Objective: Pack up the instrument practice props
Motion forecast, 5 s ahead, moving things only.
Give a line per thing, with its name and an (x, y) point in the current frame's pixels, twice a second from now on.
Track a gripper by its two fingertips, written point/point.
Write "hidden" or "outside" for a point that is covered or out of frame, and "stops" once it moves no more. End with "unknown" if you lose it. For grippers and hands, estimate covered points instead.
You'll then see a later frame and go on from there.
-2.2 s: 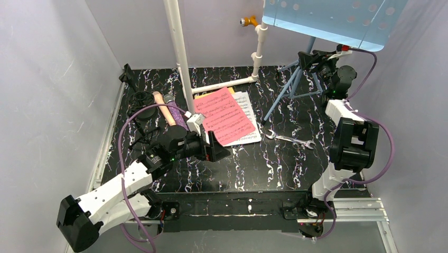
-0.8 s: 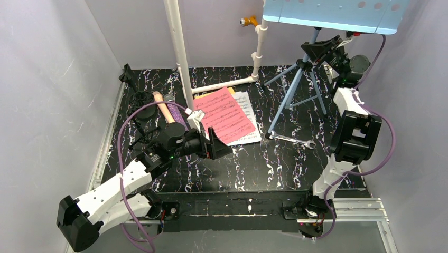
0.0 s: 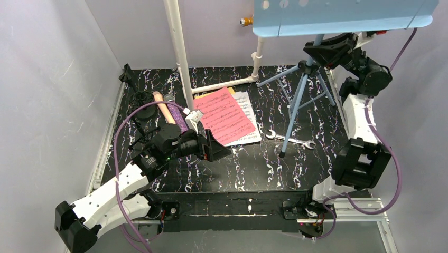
light blue music stand: (326, 48) (307, 70) (283, 85) (261, 89) (253, 89) (252, 87) (253, 87) (255, 86) (254, 87) (261, 87) (267, 88)
robot's left gripper: (221, 146)/(231, 152) (222, 147)/(231, 156) (230, 149)/(238, 165) (250, 147)/(257, 166) (272, 140)/(279, 160) (281, 136)/(287, 155) (289, 140)/(290, 146) (290, 142)/(291, 145) (283, 146)/(284, 147) (256, 140)/(256, 141) (254, 141)/(255, 142)
robot's right gripper: (306, 47)/(308, 43) (292, 87)/(293, 83) (270, 117)/(268, 113) (268, 116)/(267, 112) (269, 115)/(267, 112) (269, 115)/(268, 112) (270, 114)/(269, 111) (271, 113)/(269, 110) (269, 116)/(268, 113) (262, 113)/(261, 110) (260, 116)/(260, 113)

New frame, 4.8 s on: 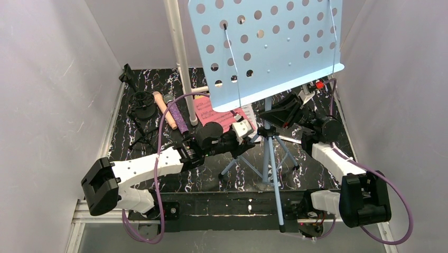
light blue music stand: (266, 87) (269, 91) (265, 91) (260, 90) (256, 86) (264, 88) (267, 89) stops
robot's left gripper: (255, 140)/(255, 141) (254, 143)/(255, 144) (255, 146)/(255, 147) (245, 133)/(246, 134) (239, 124)/(239, 126) (238, 127)/(239, 128) (239, 127)/(239, 129) (238, 128)/(239, 130) stops
robot's right gripper: (260, 114)/(259, 111) (261, 120)/(261, 117) (262, 129)/(261, 124) (252, 121)/(251, 116) (247, 116)/(246, 112) (251, 128)/(250, 119) (257, 131)/(257, 121) (266, 136)/(268, 132) (263, 125)/(263, 133) (261, 126)/(261, 128) (260, 128)/(260, 128)

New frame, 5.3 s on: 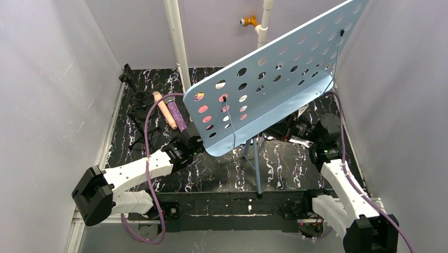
robot's right gripper: (260, 130)/(261, 128) (260, 136)/(261, 129) (264, 146)/(271, 129) (264, 136)/(264, 144) (265, 123)/(263, 135) (262, 123)/(260, 133) (261, 127)/(260, 132) (261, 128)/(262, 128) (260, 137)/(261, 134) (261, 137)/(263, 132) (264, 134)/(264, 133)

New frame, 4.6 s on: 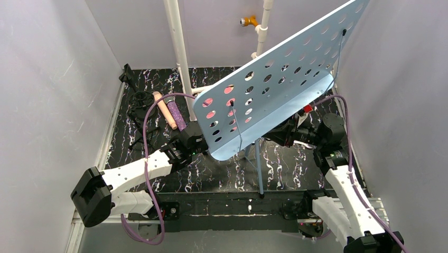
light blue music stand: (273, 94) (278, 94) (280, 95) (283, 95) (283, 93) (274, 86) (275, 77) (290, 73) (290, 83) (282, 97) (282, 112)
silver wrench: (290, 140) (290, 140) (290, 140) hidden hidden (291, 149) stops
robot's left gripper: (239, 134)/(240, 136) (240, 135)/(241, 137) (241, 136)/(242, 138) (242, 137)/(243, 139) (245, 136)/(247, 138) (253, 131)/(254, 133) (260, 125)/(261, 126) (265, 119)/(266, 120) (267, 122)/(268, 123) (266, 132)/(267, 132) (263, 145)/(264, 145)
robot's right gripper: (262, 134)/(263, 132) (266, 134)/(266, 133) (268, 148)/(270, 132) (262, 142)/(268, 127) (263, 128)/(264, 127) (261, 131)/(262, 129) (260, 130)/(261, 128) (263, 129)/(264, 128) (267, 136)/(269, 136) (271, 143)/(272, 143) (274, 130)/(274, 130)

